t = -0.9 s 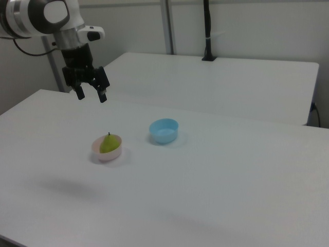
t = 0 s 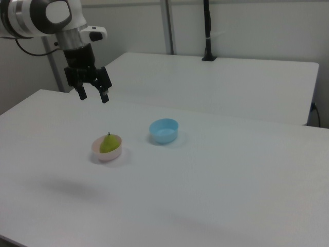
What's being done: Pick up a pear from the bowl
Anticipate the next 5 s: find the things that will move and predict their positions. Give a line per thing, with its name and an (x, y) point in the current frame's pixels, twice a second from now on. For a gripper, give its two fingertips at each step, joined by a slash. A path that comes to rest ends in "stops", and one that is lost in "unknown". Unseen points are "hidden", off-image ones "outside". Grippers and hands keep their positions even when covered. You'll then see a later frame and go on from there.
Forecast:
green pear: (109, 145) (109, 145) (109, 145) (109, 145) (109, 145) (108, 145) (106, 145) (103, 134) (116, 127) (137, 129) (147, 140)
gripper: (106, 102)/(85, 99) (103, 103)/(83, 101) (103, 118)/(83, 117) (108, 132)/(89, 130) (112, 142)/(95, 140) (113, 147)/(98, 145) (113, 147)/(100, 145) (110, 137)/(96, 136) (113, 122)/(99, 121) (147, 130)/(132, 128) (164, 150)/(149, 147)

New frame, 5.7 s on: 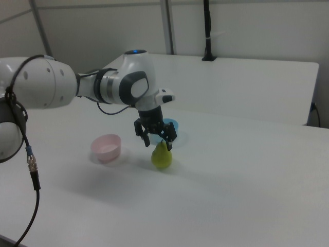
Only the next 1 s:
gripper: (170, 150)/(150, 146) (150, 118)/(129, 117) (110, 100)/(91, 97)

